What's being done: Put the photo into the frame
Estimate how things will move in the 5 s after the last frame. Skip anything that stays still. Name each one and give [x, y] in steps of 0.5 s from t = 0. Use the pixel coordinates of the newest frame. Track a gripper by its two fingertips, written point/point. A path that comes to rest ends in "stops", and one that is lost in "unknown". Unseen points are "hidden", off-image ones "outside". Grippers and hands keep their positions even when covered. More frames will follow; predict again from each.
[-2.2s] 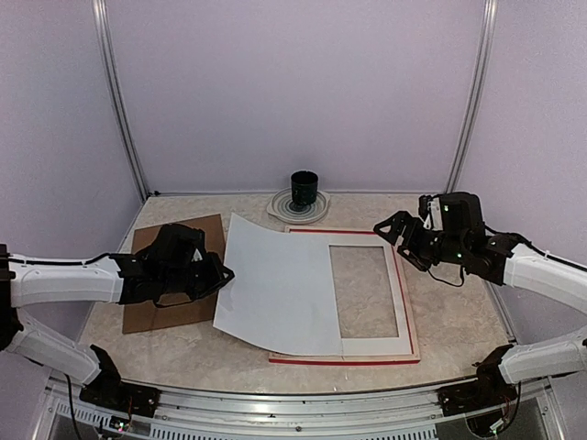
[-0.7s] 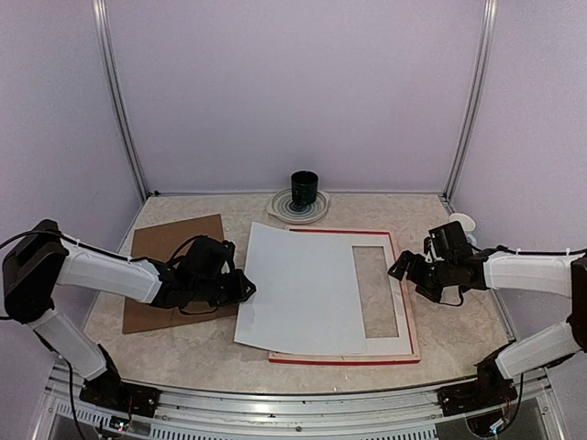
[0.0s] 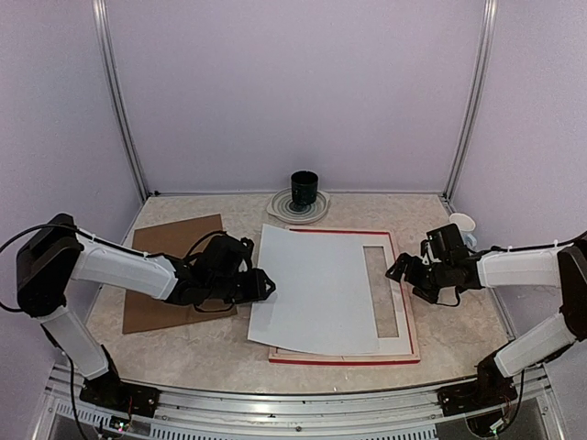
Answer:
white photo sheet: [314, 291] [322, 291] [329, 291] stops
robot's left gripper: [261, 289]/[274, 287] [268, 290]/[285, 288] [277, 288]/[294, 287] [272, 288]/[285, 286] [276, 285]/[285, 282] [280, 281]/[288, 276] [276, 291]/[284, 284] [264, 293]/[274, 284] [270, 293]/[279, 285] [275, 290]/[284, 282] [278, 280]/[285, 272]

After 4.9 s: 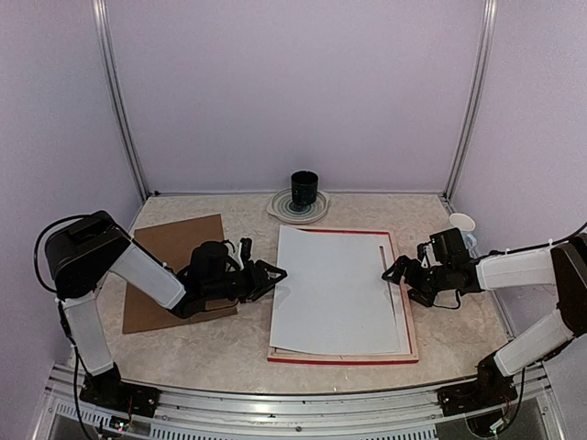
robot's left gripper: [277, 282]/[285, 274] [281, 282]/[289, 274] [288, 283]/[295, 274] [292, 283]/[294, 280] [297, 274]/[297, 274] [300, 270]/[300, 270] [301, 273]/[301, 273] [299, 287]/[300, 283] [302, 288]/[308, 279] [303, 286]/[304, 285] [308, 276]/[308, 276]
robot's right gripper: [384, 276]/[406, 293] [383, 275]/[405, 293] [383, 275]/[405, 293] [383, 275]/[405, 293] [387, 268]/[408, 287] stops

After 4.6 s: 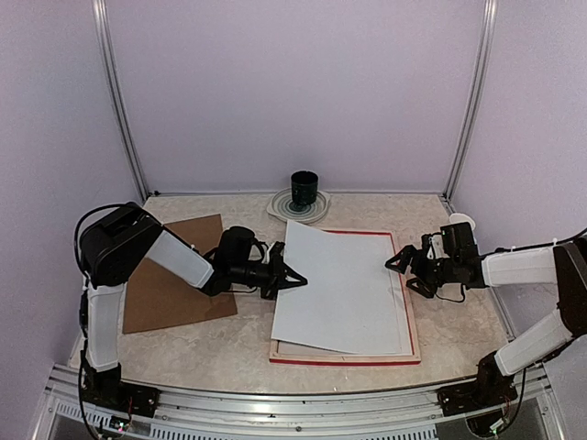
robot's left gripper: [305, 284]/[306, 283] [310, 270]/[310, 270] [321, 257]/[321, 257] [319, 272]/[319, 271] [318, 272]/[318, 272] [319, 274]/[320, 273] [309, 280]/[318, 272] [296, 284]/[316, 270] [294, 280]/[317, 267] [288, 283]/[313, 270] [276, 268]/[302, 257]

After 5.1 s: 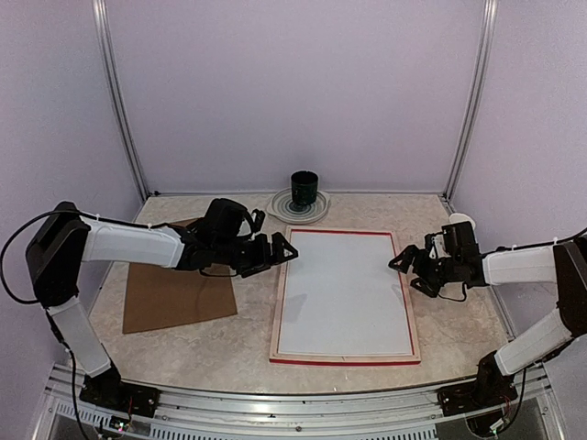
brown backing board: [179, 271] [179, 271] [179, 271] [179, 271] [179, 271] [179, 271] [179, 271] [189, 269] [200, 268] [205, 269] [206, 272]
robot's left gripper: [269, 265]/[296, 254] [200, 263]/[226, 249] [153, 251]/[179, 232] [126, 255]/[151, 234] [125, 265]/[150, 245] [119, 268]/[144, 249] [125, 273]/[150, 256] [135, 267]/[160, 251] [148, 266]/[175, 251] [155, 268]/[182, 254] [154, 275]/[182, 260]
robot's right gripper: [391, 264]/[411, 283] [403, 247]/[428, 263] [380, 213]/[414, 216] [340, 209]/[371, 208] [269, 224]/[300, 222] [242, 249]/[271, 247] [232, 252]/[258, 250] [228, 252]/[254, 256] [235, 259]/[263, 267] stops

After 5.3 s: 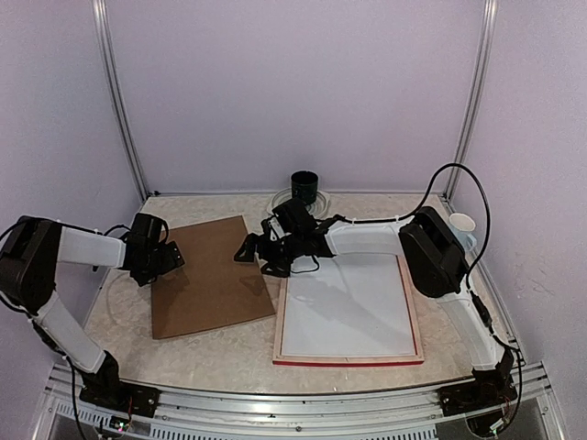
brown backing board: [205, 274] [202, 277] [210, 280] [238, 294] [241, 293] [245, 294] [245, 290] [246, 277] [247, 267] [253, 255] [253, 258]
robot's left gripper: [151, 273]/[179, 258] [147, 276]/[175, 261] [156, 283]/[184, 267] [181, 290]/[212, 278] [185, 288]/[216, 276] [189, 288]/[219, 276] [189, 289]/[218, 276] [195, 286]/[223, 271] [211, 281]/[237, 264] [230, 290]/[256, 273] [230, 294]/[257, 279]
robot's right gripper: [235, 259]/[260, 272] [231, 264]/[256, 277] [240, 259]/[265, 272] [269, 287]/[297, 297] [274, 288]/[301, 299] [282, 288]/[308, 300] [279, 280]/[302, 294] [271, 254]/[285, 269] [255, 240]/[265, 255] [246, 210]/[255, 225] [243, 212]/[253, 225]

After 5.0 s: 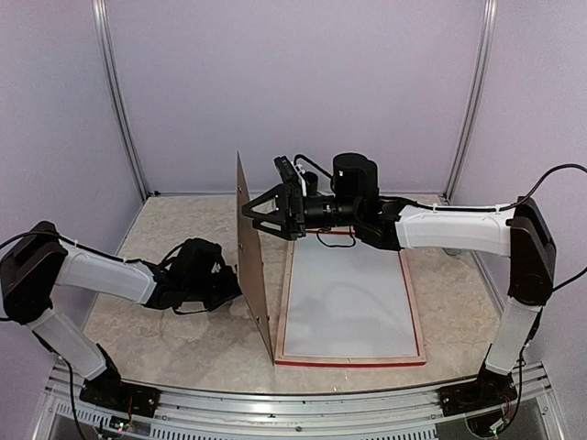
brown backing board: [253, 258] [246, 258] [249, 257] [252, 256] [244, 259] [239, 263] [234, 266] [223, 270] [217, 267] [224, 255] [233, 251]
robot's left gripper: [230, 294]/[257, 279] [209, 241]/[233, 222] [204, 226]/[226, 206] [209, 224]/[229, 203] [212, 222]/[230, 200] [209, 223]/[221, 210] [200, 230]/[202, 229] [181, 235]/[181, 235] [168, 237]/[169, 237] [165, 225]/[165, 225] [168, 229]/[168, 229]
robot's right gripper: [243, 212]/[253, 225] [243, 218]/[254, 231] [245, 230]/[257, 243] [246, 234]/[258, 247] [246, 234]/[258, 247] [246, 234]/[258, 247] [247, 241]/[262, 253] [271, 248]/[287, 261] [342, 230]/[359, 245] [386, 243]/[410, 260] [393, 266]/[419, 281]

